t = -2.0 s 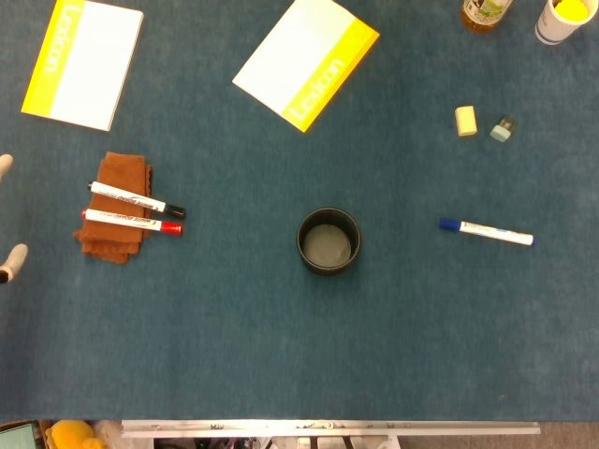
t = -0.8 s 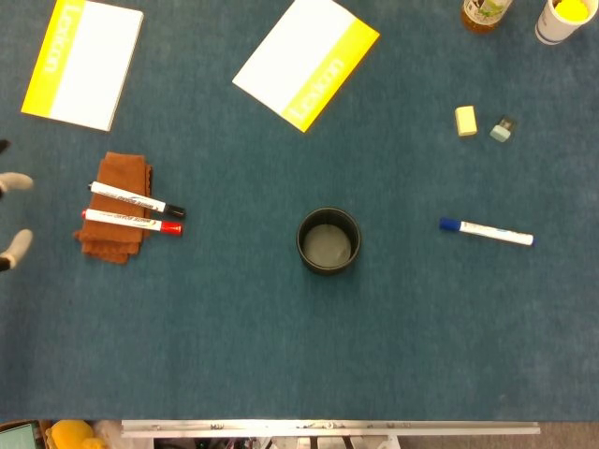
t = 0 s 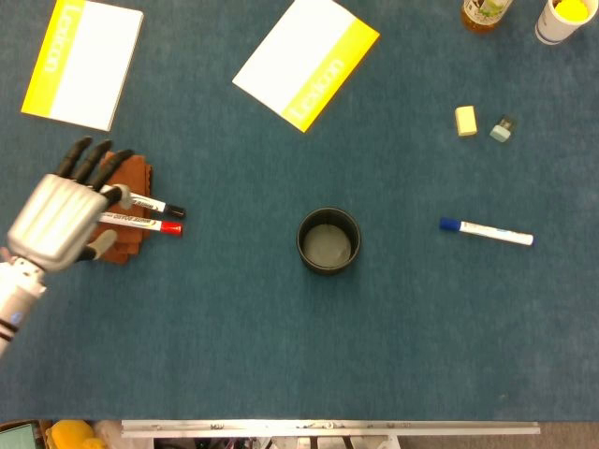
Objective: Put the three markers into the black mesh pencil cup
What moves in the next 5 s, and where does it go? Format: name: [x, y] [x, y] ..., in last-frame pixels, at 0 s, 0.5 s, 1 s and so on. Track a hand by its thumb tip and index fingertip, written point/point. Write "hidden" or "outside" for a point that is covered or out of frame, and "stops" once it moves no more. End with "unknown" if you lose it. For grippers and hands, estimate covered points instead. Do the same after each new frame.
red-capped marker: [132, 222] [132, 222] [132, 222] [132, 222] [132, 222] [132, 225] [131, 228] [135, 228] [156, 216] [219, 241] [280, 257]
left robot hand: [112, 234]/[126, 205] [148, 232]/[163, 207] [143, 232]/[155, 209] [134, 235]/[146, 212] [137, 234]/[146, 214] [137, 234]/[143, 219] [137, 235]/[140, 223] [141, 234]/[144, 223] [162, 224]/[165, 210] [223, 252]/[226, 234] [280, 268]/[284, 248]

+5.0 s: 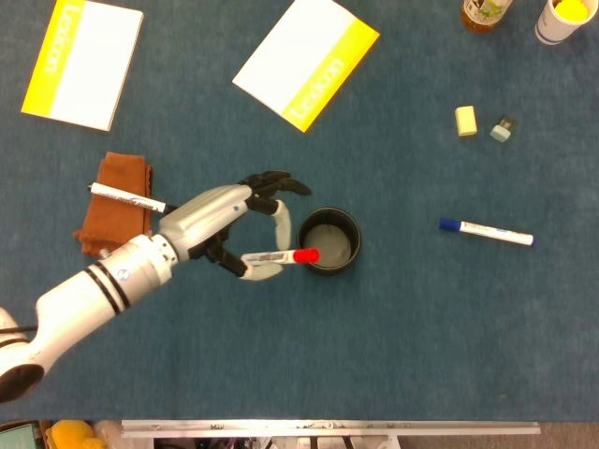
red-capped marker: [280, 257] [329, 254] [366, 238] [358, 232] [336, 232] stops
left robot hand: [280, 268]/[284, 248] [329, 265]/[332, 245] [364, 249]/[366, 230] [357, 243]/[357, 224] [352, 249]/[373, 195] [288, 213]/[302, 187] [199, 187]/[210, 169] [163, 199]/[172, 182] [147, 206]/[156, 187] stops

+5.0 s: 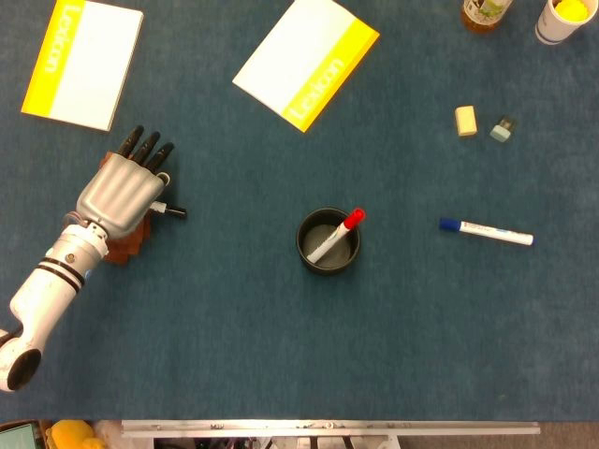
black-capped marker: [139, 201] [139, 203] [143, 201] [146, 199] [165, 204] [213, 227] [269, 252] [311, 256] [340, 247] [344, 239] [335, 242]
left robot hand: [150, 210]/[157, 191] [153, 212]/[163, 196] [155, 213]/[165, 198] [156, 212]/[166, 198] [176, 217]/[183, 203] [221, 238]/[227, 222] [273, 261]/[280, 245] [314, 264]/[321, 247] [343, 255]/[349, 238] [345, 244]/[354, 224] [306, 235]/[326, 201]

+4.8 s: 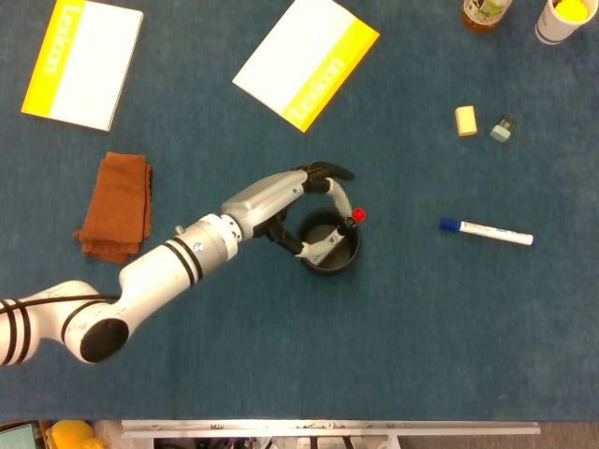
left robot hand: [332, 244]/[348, 218] [267, 220]/[292, 175] [173, 199]/[192, 146] [95, 198]/[105, 145] [72, 207]/[80, 155] [71, 214]/[80, 163] [72, 218]/[81, 167] [71, 219]/[80, 168] stops
right robot hand: outside outside outside [594, 221]/[597, 189] [558, 234]/[558, 203] [520, 242]/[516, 215] [499, 239]/[493, 217] [482, 234]/[475, 218] [474, 233]/[468, 220] [474, 237]/[468, 222] [473, 240]/[466, 225]

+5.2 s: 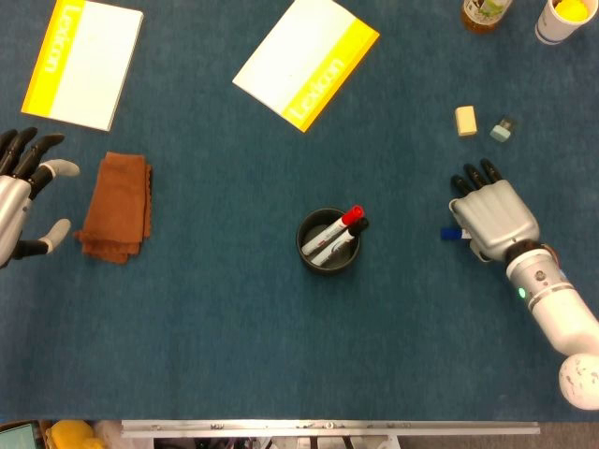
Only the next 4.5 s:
blue-capped marker: [488, 233] [486, 228] [478, 224] [445, 215] [387, 239] [346, 246] [313, 253] [312, 258] [317, 251] [318, 249]
left robot hand: [67, 222]/[78, 172] [68, 224]/[79, 175] [67, 224]/[78, 173] [68, 223]/[80, 172] [72, 223]/[83, 172] [73, 225]/[85, 174] [70, 225]/[81, 175] [68, 225]/[78, 175] [62, 219]/[70, 168] [41, 208]/[44, 157]
right robot hand: [473, 241]/[465, 226] [471, 240]/[465, 227] [465, 234]/[459, 222] [436, 225]/[429, 210] [387, 248]/[375, 233] [347, 255]/[334, 240] [312, 262]/[300, 247] [310, 263]/[293, 247] [366, 231]/[335, 173] [501, 183]/[484, 118]

